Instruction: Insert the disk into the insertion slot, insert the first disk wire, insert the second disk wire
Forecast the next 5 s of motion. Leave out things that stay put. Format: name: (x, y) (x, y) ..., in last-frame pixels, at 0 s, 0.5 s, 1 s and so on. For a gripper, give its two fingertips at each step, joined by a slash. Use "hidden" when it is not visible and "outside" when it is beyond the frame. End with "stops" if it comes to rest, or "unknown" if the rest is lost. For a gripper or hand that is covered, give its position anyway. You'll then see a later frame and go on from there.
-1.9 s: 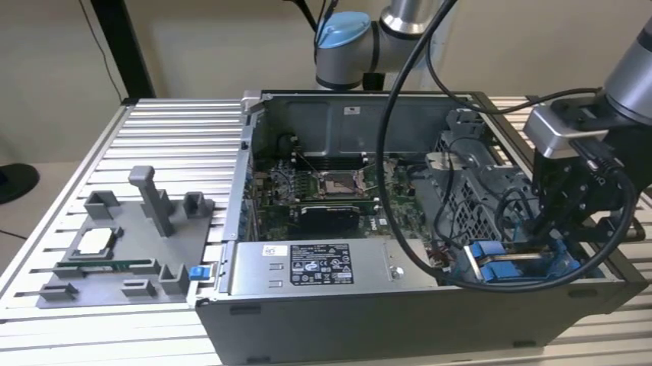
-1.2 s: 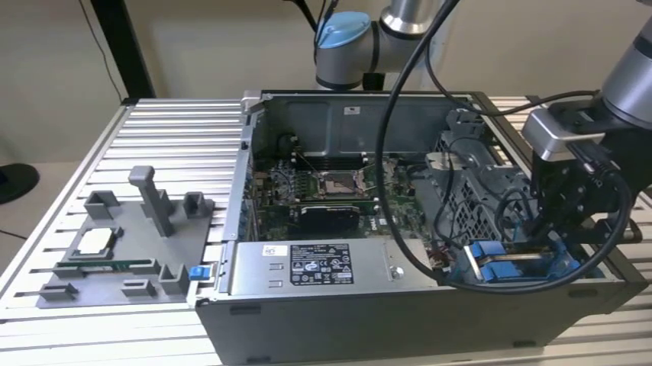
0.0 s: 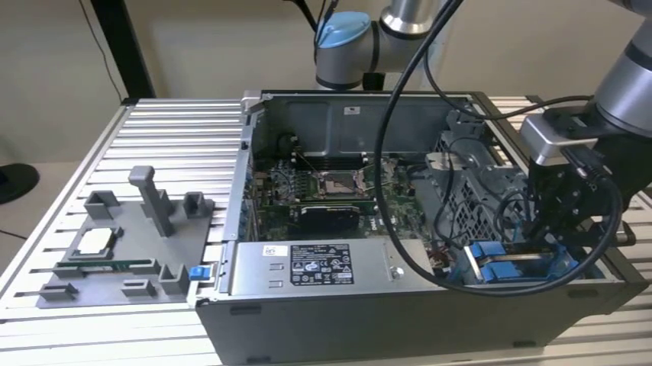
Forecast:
gripper: (534, 242)/(534, 242) (534, 242)/(534, 242) (534, 243)/(534, 243) (534, 243)/(534, 243) (534, 243)/(534, 243) (534, 243)/(534, 243) (527, 228)/(545, 254) (521, 208)/(560, 267) (522, 203)/(563, 263) (525, 198)/(566, 258) (531, 188)/(575, 248)

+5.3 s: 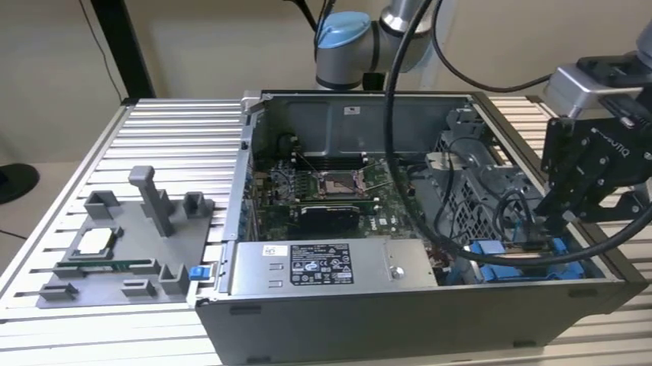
gripper: (534, 183)/(580, 243) (545, 182)/(593, 243) (553, 186)/(602, 246) (554, 190)/(605, 249) (551, 192)/(604, 251) (547, 192)/(603, 250) (543, 190)/(599, 248) (540, 188)/(594, 246) (542, 192)/(595, 252) (540, 190)/(590, 251) (538, 189)/(587, 251)

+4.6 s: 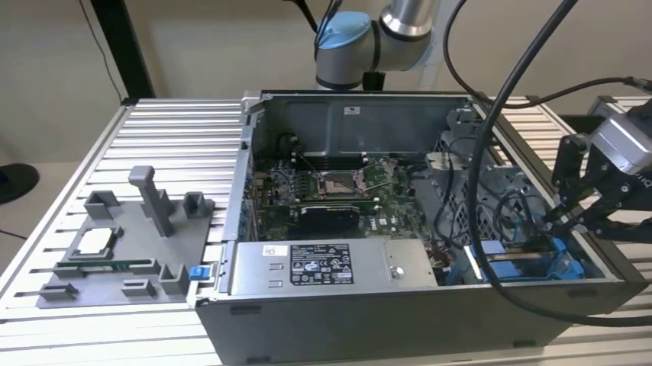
gripper: (539, 190)/(589, 251) (537, 189)/(585, 251) (532, 189)/(578, 252) (534, 183)/(580, 246) (540, 173)/(589, 237) (552, 174)/(601, 238) (559, 180)/(609, 245) (562, 191)/(614, 258) (562, 189)/(610, 256) (561, 188)/(606, 255) (559, 188)/(600, 256)

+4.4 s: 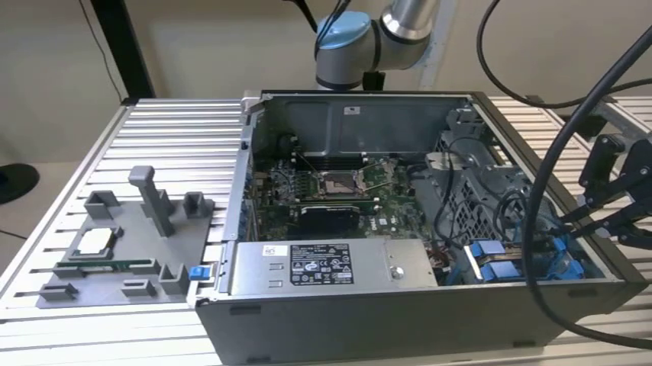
gripper: (562, 188)/(607, 255) (559, 188)/(601, 256) (559, 188)/(600, 256) (559, 189)/(600, 257) (568, 225)/(568, 225) (567, 225)/(567, 225) (567, 225)/(567, 225) (567, 225)/(567, 225) (569, 223)/(569, 223) (573, 217)/(573, 217) (569, 214)/(569, 214)

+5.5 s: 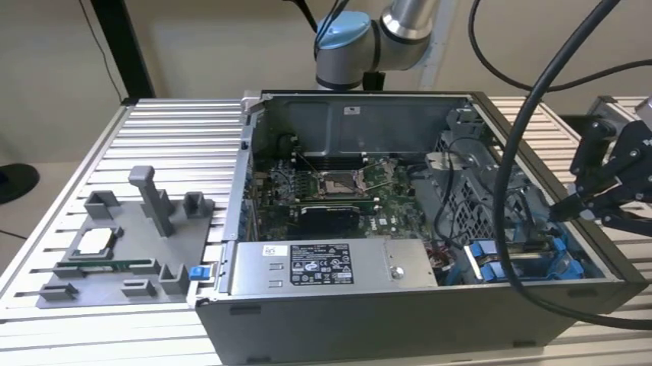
blue disk data wire: (539, 208) (533, 207) (526, 206) (520, 205) (514, 204) (511, 204) (511, 204) (513, 208) (514, 211) (517, 213) (519, 215)
gripper: (561, 212)/(561, 212) (550, 211)/(550, 211) (540, 210)/(540, 210) (530, 209)/(530, 209) (521, 209)/(521, 209) (519, 209)/(519, 209) (519, 209)/(519, 209) (522, 217)/(522, 217) (526, 220)/(526, 220) (529, 222)/(529, 222) (534, 227)/(534, 227)

